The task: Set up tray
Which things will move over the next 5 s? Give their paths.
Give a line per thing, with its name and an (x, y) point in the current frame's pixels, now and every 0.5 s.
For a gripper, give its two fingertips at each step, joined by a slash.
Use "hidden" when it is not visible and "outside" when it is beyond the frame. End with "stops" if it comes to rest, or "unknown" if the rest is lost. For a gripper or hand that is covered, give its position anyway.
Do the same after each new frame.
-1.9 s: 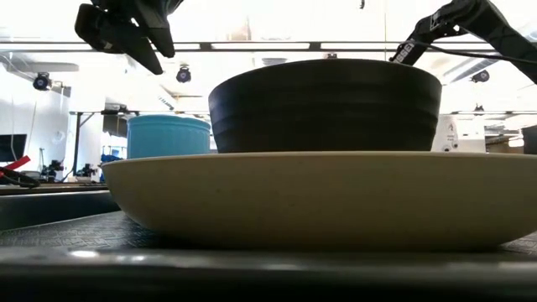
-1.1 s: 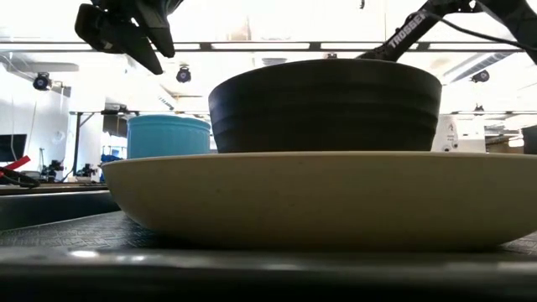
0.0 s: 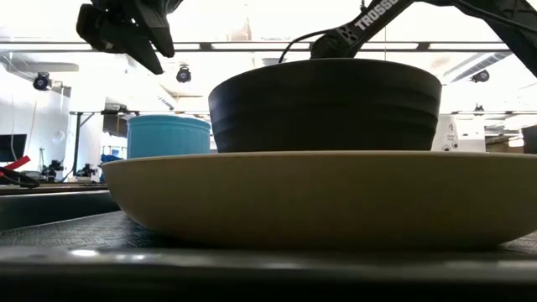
robot's right gripper: (348, 188)/(345, 188) (340, 186)/(333, 182) (329, 145)/(338, 144) (396, 155)/(404, 152) (425, 181)/(436, 178) (429, 191)/(437, 189) (434, 193)/(440, 192) (433, 196)/(438, 195) (425, 193)/(425, 193) (377, 158)/(377, 158) (333, 139)/(333, 139)

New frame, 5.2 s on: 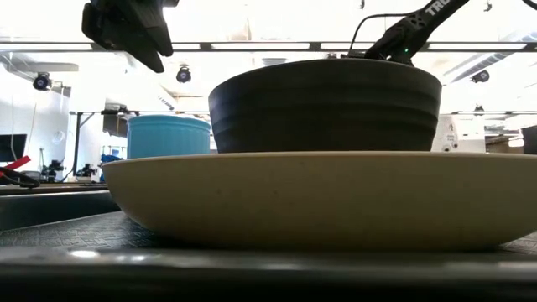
beige plate: (333, 200) (333, 200) (333, 200) (333, 200) (333, 200) (333, 200) (333, 200) (333, 200) (331, 200) (318, 200) (306, 200)
black ribbed bowl: (325, 134) (325, 134) (325, 134) (325, 134) (325, 134) (325, 134) (325, 134) (325, 134) (323, 134) (315, 136) (307, 137)
grey cloth napkin: hidden hidden hidden hidden hidden hidden hidden hidden (482, 150) (495, 180) (507, 210)
robot's left gripper: (162, 69)/(169, 58) (164, 71)/(173, 60) (185, 63)/(195, 49) (196, 59)/(206, 45) (196, 59)/(205, 46) (195, 59)/(204, 45) (195, 58)/(203, 44) (191, 54)/(199, 39) (187, 61)/(194, 47) (181, 65)/(187, 52) (173, 64)/(178, 49)
robot's right gripper: (348, 153)/(348, 154) (363, 161)/(363, 161) (358, 180)/(358, 180) (348, 172)/(358, 171) (395, 177)/(408, 171) (418, 200)/(430, 192) (427, 199)/(429, 198) (428, 179)/(428, 179) (461, 128)/(461, 128) (533, 172)/(533, 172) outside

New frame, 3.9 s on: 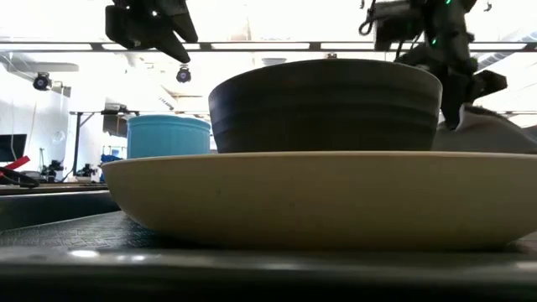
beige plate: (333, 200) (321, 200) (309, 200) (296, 200) (288, 200) stops
black ribbed bowl: (325, 134) (317, 136) (309, 137) (299, 137) (293, 137) stops
grey cloth napkin: (480, 144) (492, 174) (504, 204) (512, 217) (512, 211) stops
robot's left gripper: (188, 58)/(195, 44) (183, 67)/(189, 54) (173, 64)/(179, 50) (164, 59)/(168, 43) (164, 59)/(168, 43) (164, 59)/(168, 42) (160, 62)/(165, 45) (164, 64)/(169, 49) (172, 69)/(179, 56) (175, 66)/(183, 51) (175, 66)/(184, 51)
robot's right gripper: (457, 130)/(457, 130) (499, 157)/(499, 157) outside outside outside (421, 130)/(429, 136) (478, 142)/(468, 144) (477, 134)/(465, 134) (372, 136)/(380, 137) (338, 153)/(336, 152) (334, 182)/(328, 182)

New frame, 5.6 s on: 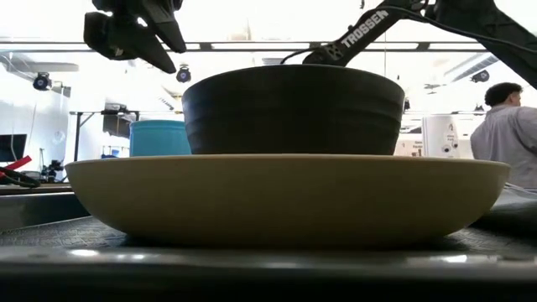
grey knife: hidden hidden hidden hidden (437, 77) hidden hidden (527, 175) (525, 179) (523, 184) (521, 189)
robot's left gripper: (173, 69)/(182, 54) (173, 69)/(182, 55) (173, 69)/(182, 55) (174, 68)/(183, 54) (175, 68)/(183, 53) (183, 61)/(192, 44) (197, 47)/(207, 28) (199, 45)/(209, 25) (199, 45)/(208, 25) (197, 50)/(206, 30) (198, 49)/(207, 29)
robot's right gripper: (333, 199)/(327, 197) (333, 202)/(332, 202) (334, 178)/(334, 178) (336, 123)/(336, 123) (402, 103)/(399, 103) outside outside outside outside outside (405, 66)/(398, 68)

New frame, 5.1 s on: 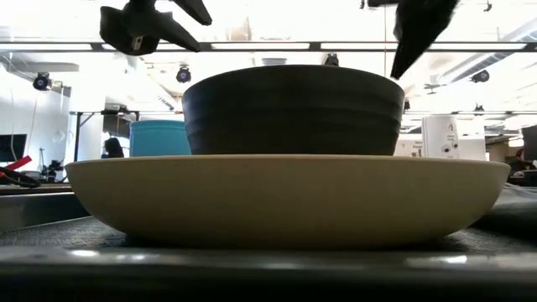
robot's left gripper: (200, 47)/(209, 27) (208, 38)/(217, 17) (224, 62)/(235, 47) (224, 71)/(234, 58) (221, 72)/(231, 60) (220, 70)/(230, 58) (219, 68)/(228, 55) (218, 63)/(226, 50) (216, 62)/(224, 48) (214, 39)/(224, 19) outside
robot's right gripper: (395, 79)/(394, 80) (385, 147)/(390, 146) (372, 182)/(375, 182) (367, 196)/(373, 195) (358, 195)/(361, 195) (367, 191)/(367, 191) (401, 157)/(400, 157) (484, 128)/(483, 128) outside outside outside

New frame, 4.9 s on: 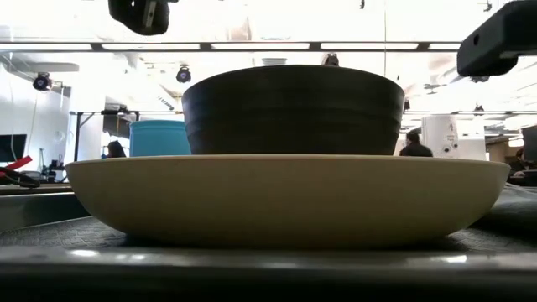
grey spoon: hidden hidden hidden hidden hidden hidden hidden hidden hidden (475, 150) (503, 157)
robot's right gripper: outside outside outside (466, 143)/(463, 141) (470, 149)/(471, 147) (534, 174)/(520, 172) (531, 184)/(515, 181) (530, 192)/(514, 189) (523, 193)/(520, 193) (471, 142)/(468, 141) outside/(535, 126)

